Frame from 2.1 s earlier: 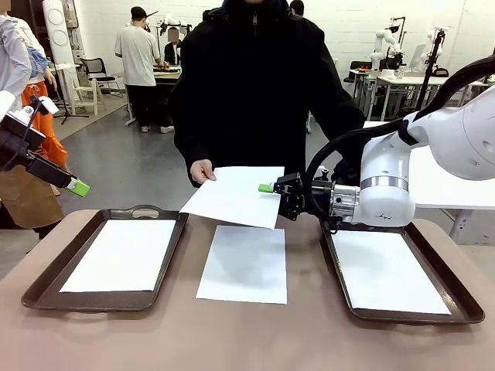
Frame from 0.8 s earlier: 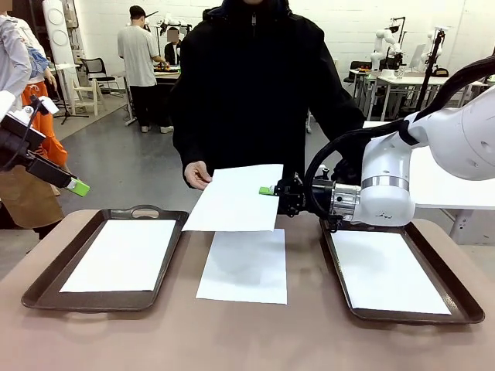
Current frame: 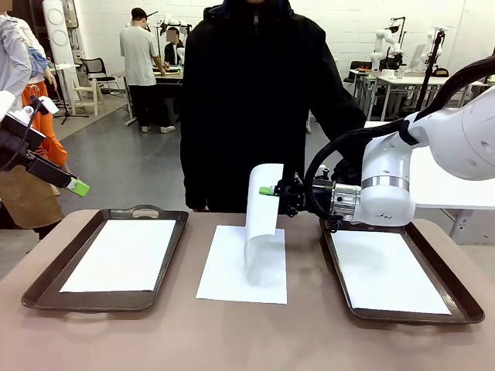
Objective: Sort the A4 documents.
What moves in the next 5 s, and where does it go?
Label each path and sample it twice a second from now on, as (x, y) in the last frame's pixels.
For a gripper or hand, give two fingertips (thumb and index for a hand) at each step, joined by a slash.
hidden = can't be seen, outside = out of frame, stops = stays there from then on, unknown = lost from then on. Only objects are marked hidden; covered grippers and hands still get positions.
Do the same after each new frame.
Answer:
white A4 paper sheet: (254, 217) (249, 215) (268, 190) (328, 190) (346, 204) (352, 221) (359, 237) (368, 244) (381, 254) (394, 262) (392, 263)
robot's right gripper: (260, 192)/(260, 191) (260, 192)/(260, 191) (270, 171)/(271, 171) (345, 164)/(345, 163) (357, 177)/(357, 176) (361, 199)/(362, 198) (363, 218)/(363, 218) (373, 224)/(373, 224) (391, 233)/(391, 233) (404, 242)/(403, 242) (402, 247)/(402, 247)

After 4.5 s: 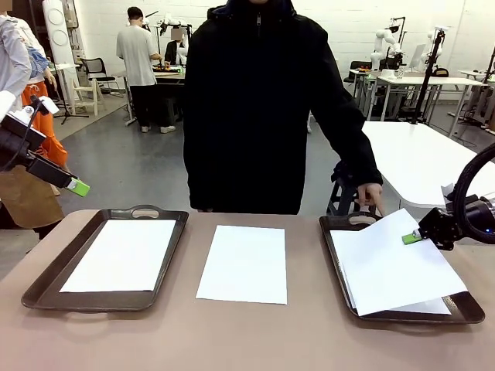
hand on the right: (362, 205)/(385, 216) (362, 205)/(386, 216) (363, 205)/(386, 216) (363, 205)/(385, 216) (363, 205)/(386, 217) (364, 205)/(387, 217) (364, 204)/(388, 217) (365, 204)/(388, 217) (367, 204)/(393, 216) (367, 205)/(391, 216) (320, 187)/(329, 194)
robot's right gripper: (404, 242)/(403, 242) (402, 247)/(402, 247) (401, 246)/(401, 245) (402, 248)/(402, 248) (405, 255)/(405, 255) (406, 255)/(405, 254) (411, 258)/(402, 248) (426, 258)/(406, 242) (432, 252)/(410, 236) stops

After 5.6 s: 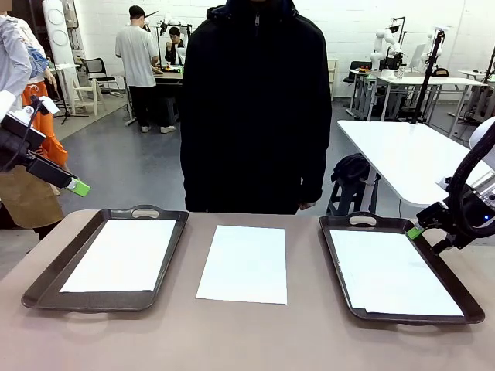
white A4 paper sheet: (245, 264) (245, 264) (245, 264) (245, 264) (245, 264) (245, 264) (245, 264) (245, 264) (245, 260) (245, 257) (245, 218)
hand on the left: outside (207, 210)/(201, 216) (207, 209)/(202, 215) (208, 210)/(203, 216) (209, 210)/(203, 216) (208, 212)/(205, 219) (208, 213)/(207, 222) (207, 214)/(209, 226) (221, 219)/(222, 226) (226, 221)/(222, 225) (222, 199)/(224, 196)
hand on the right: (299, 206)/(302, 209) (298, 206)/(301, 209) (297, 206)/(300, 209) (299, 208)/(302, 212) (299, 208)/(302, 211) (293, 210)/(297, 218) (286, 212)/(292, 226) (280, 214)/(286, 233) (275, 216)/(286, 235) (276, 212)/(285, 231) (271, 195)/(274, 204)
robot's right gripper: (432, 252)/(410, 237) (432, 252)/(410, 237) (405, 216)/(387, 204) (382, 191)/(373, 184) (386, 168)/(382, 168) (388, 173)/(385, 173) (393, 170)/(391, 171) stops

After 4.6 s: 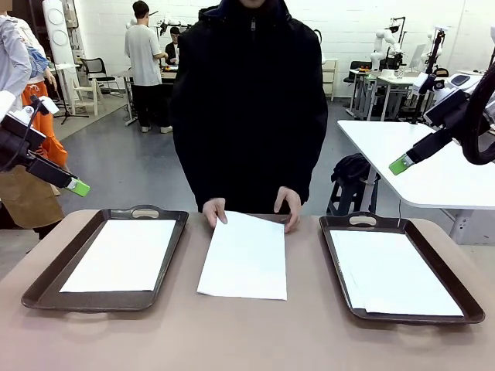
white A4 paper sheet: (245, 256) (245, 209) (245, 198) (244, 202) (252, 202) (248, 202) (226, 207) (222, 205) (226, 198) (225, 194) (224, 191)
hand on the left: (226, 222)/(221, 224) (221, 193)/(225, 189) (221, 187)/(228, 181) (222, 187)/(230, 180) (228, 188)/(236, 180) (221, 189)/(231, 181) (203, 192)/(216, 183) (201, 188)/(215, 179) (206, 181)/(220, 172) (206, 178)/(220, 169) (204, 175)/(219, 166)
hand on the right: (276, 211)/(285, 230) (270, 191)/(271, 197) (269, 187)/(264, 184) (271, 187)/(264, 181) (277, 185)/(269, 180) (291, 188)/(291, 185) (355, 203)/(384, 211) (363, 208)/(388, 217) (365, 209)/(396, 219) stops
robot's right gripper: (393, 170)/(391, 171) (393, 170)/(391, 171) (393, 170)/(391, 171) (393, 170)/(391, 171) (393, 170)/(391, 171) (393, 170)/(391, 171) (393, 170)/(391, 171) (393, 170)/(391, 171) (391, 171)/(389, 171) (364, 173)/(360, 161) (343, 190)/(335, 169)

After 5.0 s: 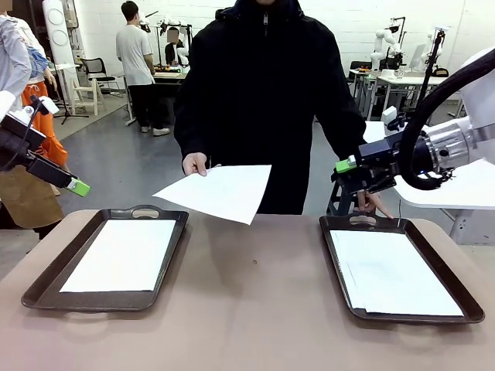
white A4 paper sheet: (224, 191) (227, 188) (231, 189) (235, 192) (239, 197) (239, 198) (239, 198) (238, 198) (237, 200) (238, 205) (241, 209)
hand on the left: (204, 175)/(219, 166) (207, 173)/(221, 164) (210, 174)/(224, 166) (213, 176)/(226, 168) (216, 179)/(228, 170) (215, 180)/(227, 171) (214, 180)/(227, 171) (215, 179)/(227, 171) (214, 178)/(225, 170) (209, 183)/(220, 176) (207, 191)/(214, 187)
robot's right gripper: (343, 190)/(335, 169) (316, 200)/(310, 173) (286, 210)/(284, 181) (273, 198)/(277, 170) (262, 201)/(266, 173) (256, 206)/(259, 180) (256, 200)/(258, 188) (259, 195)/(259, 194) stops

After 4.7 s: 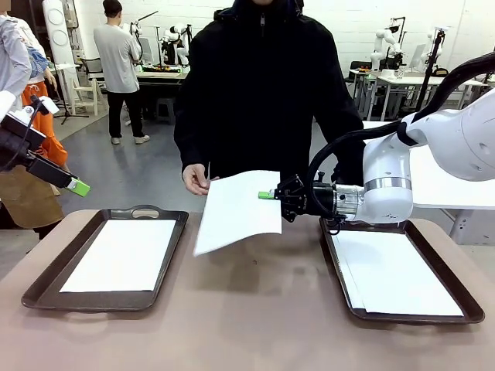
white A4 paper sheet: (238, 207) (242, 210) (247, 213) (249, 215) (250, 215) (252, 212) (273, 203) (332, 233) (353, 251) (370, 255) (389, 261)
hand on the left: (206, 186)/(217, 180) (207, 195)/(213, 192) (209, 203)/(209, 204) (210, 209)/(206, 214) stops
robot's right gripper: (259, 196)/(259, 196) (259, 196)/(259, 196) (259, 196)/(259, 196) (259, 196)/(259, 196) (259, 196)/(259, 196) (259, 196)/(259, 195) (283, 180)/(283, 179) (338, 216)/(338, 216) (347, 234)/(347, 234) (380, 238)/(380, 238) (400, 248)/(400, 248)

